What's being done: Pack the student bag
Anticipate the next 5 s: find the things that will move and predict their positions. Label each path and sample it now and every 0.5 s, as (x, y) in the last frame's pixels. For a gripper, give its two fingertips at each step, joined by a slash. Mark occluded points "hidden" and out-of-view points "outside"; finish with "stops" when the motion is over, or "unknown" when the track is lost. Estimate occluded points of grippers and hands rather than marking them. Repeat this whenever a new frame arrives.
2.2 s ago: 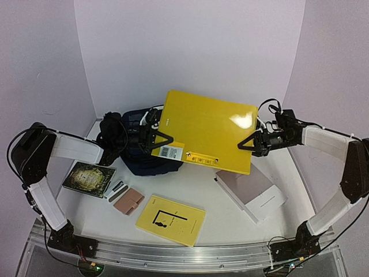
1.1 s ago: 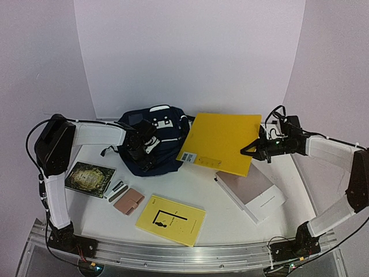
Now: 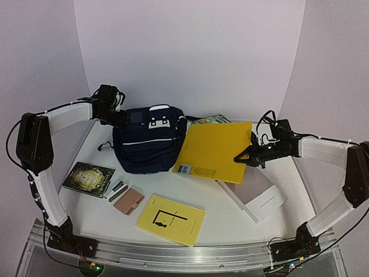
yellow plastic folder: (215, 150) (211, 147) (208, 143) (220, 132) (236, 121) (234, 139) (227, 150) (224, 143) (224, 137) (229, 135) (226, 133)
navy backpack: (150, 139) (147, 139) (144, 140) (149, 141) (156, 141) (157, 141) (157, 141) (150, 141) (145, 141) stops
left gripper: (127, 123)/(123, 126) (121, 138)/(117, 139) (116, 154)/(112, 154) (129, 158)/(125, 158) (137, 157)/(132, 158) (146, 140)/(142, 142) (143, 127)/(139, 130) (139, 134)/(134, 137) (143, 145)/(138, 147) (162, 159)/(157, 160) (160, 153)/(157, 154)
right gripper: (234, 159)/(235, 162) (230, 155)/(231, 157) (226, 148)/(227, 150) (237, 129)/(238, 131) (254, 118)/(256, 120) (254, 133)/(256, 135) (248, 142)/(249, 145) (244, 137)/(246, 139) (244, 132)/(245, 134) (249, 129)/(251, 132) (249, 128)/(250, 130)

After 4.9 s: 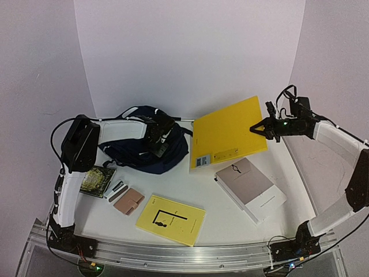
yellow plastic folder: (227, 133) (222, 127) (205, 133) (189, 129) (175, 127) (167, 134) (162, 142) (160, 140) (154, 139) (150, 141) (151, 142)
navy backpack: (145, 140) (143, 140) (144, 138) (148, 135) (152, 133) (152, 134) (151, 138) (152, 136) (149, 136) stops
left gripper: (161, 156)/(159, 157) (151, 132)/(149, 133) (151, 121)/(149, 123) (153, 114)/(151, 115) (155, 111)/(154, 112) (157, 111)/(155, 113) (157, 113)/(156, 115) (156, 113)/(155, 114) (157, 114)/(155, 116) (155, 116)/(154, 118) (154, 116)/(153, 118)
right gripper: (250, 129)/(251, 131) (247, 124)/(248, 126) (228, 129)/(230, 131) (209, 126)/(210, 128) (192, 125)/(193, 126) (180, 132)/(185, 138) (171, 139)/(184, 154) (181, 132)/(190, 144) (175, 136)/(182, 142) (170, 135)/(182, 143) (173, 130)/(185, 139)

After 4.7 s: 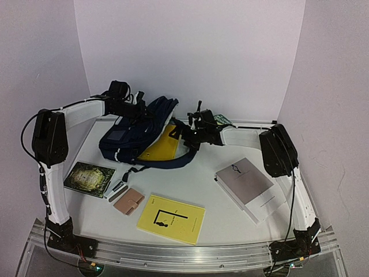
grey and white book: (250, 189) (250, 189) (250, 189) (250, 189) (250, 189) (250, 189) (250, 189) (250, 189) (246, 189) (241, 188) (238, 185)
left gripper: (155, 116)/(153, 118) (154, 117)/(153, 118) (154, 117)/(152, 119) (154, 117)/(152, 119) (154, 117)/(152, 119) (152, 114)/(148, 120) (159, 114)/(154, 120) (202, 174)/(189, 177) (220, 185)/(210, 188) (221, 182)/(215, 185) (217, 177)/(214, 179)
right gripper: (169, 134)/(183, 144) (175, 128)/(185, 136) (182, 122)/(187, 129) (184, 129)/(187, 134) (186, 127)/(189, 131) (194, 121)/(201, 125) (232, 120)/(239, 124) (269, 171)/(273, 171) (263, 186)/(266, 186) (256, 190)/(258, 190) (252, 181)/(258, 183)

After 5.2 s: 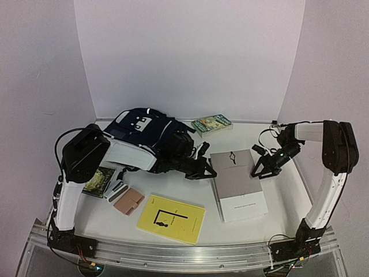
grey and white book: (238, 184) (234, 184) (233, 184) (230, 185) (222, 187) (214, 176) (205, 160) (192, 113) (195, 102) (210, 106) (225, 114)
left gripper: (217, 175)/(214, 177) (213, 171)/(211, 174) (212, 172)/(210, 174) (209, 172)/(207, 173) (203, 171)/(201, 173) (194, 162)/(191, 164) (182, 150)/(180, 153) (165, 112)/(164, 115) (165, 104)/(164, 107) (165, 108)/(162, 112) (168, 117)/(163, 123)
right gripper: (251, 175)/(259, 178) (251, 169)/(255, 173) (247, 167)/(250, 171) (240, 168)/(243, 171) (230, 172)/(233, 174) (235, 153)/(237, 156) (244, 127)/(246, 130) (240, 123)/(243, 130) (227, 114)/(237, 126) (237, 113)/(243, 120) (247, 115)/(248, 118)

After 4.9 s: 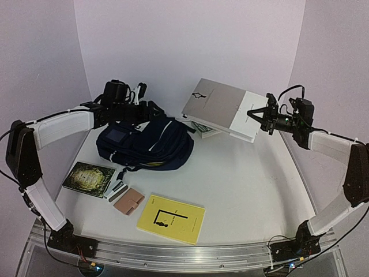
yellow plastic folder: (152, 144) (152, 144) (152, 144) (154, 146) (161, 150) (161, 151) (163, 152) (162, 153) (157, 152) (153, 150) (146, 146)
navy backpack: (145, 140) (145, 140) (146, 140) (149, 143) (154, 146) (155, 147) (158, 148) (157, 149) (153, 148) (150, 147) (143, 144)
grey and white book: (224, 110) (234, 135) (233, 140) (226, 142) (193, 144) (171, 143) (169, 145) (165, 143) (158, 145) (154, 145) hidden
left gripper: (165, 112)/(161, 118) (184, 152)/(178, 154) (181, 150)/(178, 151) (177, 129)/(174, 130) (179, 121)/(176, 123) (179, 122)/(176, 124) (176, 120)/(173, 121) (174, 122)/(172, 124) (163, 124)/(160, 126) (162, 132)/(159, 134) (165, 144)/(159, 147)
right gripper: (247, 113)/(248, 115) (251, 134)/(252, 136) (250, 140)/(251, 142) (245, 140)/(246, 142) (209, 140)/(212, 144) (183, 136)/(193, 150) (182, 136)/(195, 148) (178, 139)/(189, 148) (174, 140)/(188, 153) (199, 130)/(210, 141) (227, 117)/(238, 125)

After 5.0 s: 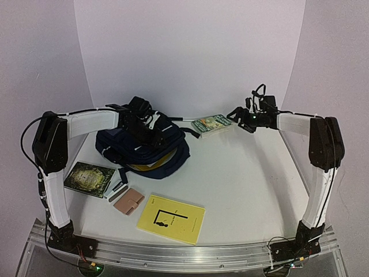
green Treehouse paperback: (212, 125) (212, 125) (212, 125) (212, 127) (219, 137) (229, 147) (230, 138) (224, 132) (215, 136) (207, 162) (213, 181)
left gripper: (165, 144)/(159, 147) (171, 140)/(163, 143) (170, 138)/(163, 141) (170, 138)/(163, 141) (172, 138)/(165, 141) (189, 140)/(180, 143) (206, 147)/(198, 149) (206, 150)/(202, 153) (201, 152)/(198, 154) (190, 174)/(188, 176) (193, 191)/(190, 192)
right gripper: (227, 117)/(238, 125) (226, 119)/(234, 127) (224, 123)/(232, 130) (227, 125)/(232, 129) (236, 131)/(238, 133) (243, 131)/(245, 134) (245, 116)/(246, 119) (245, 110)/(246, 112) (244, 112)/(245, 114) (237, 135)/(238, 148) (232, 154)/(232, 168)

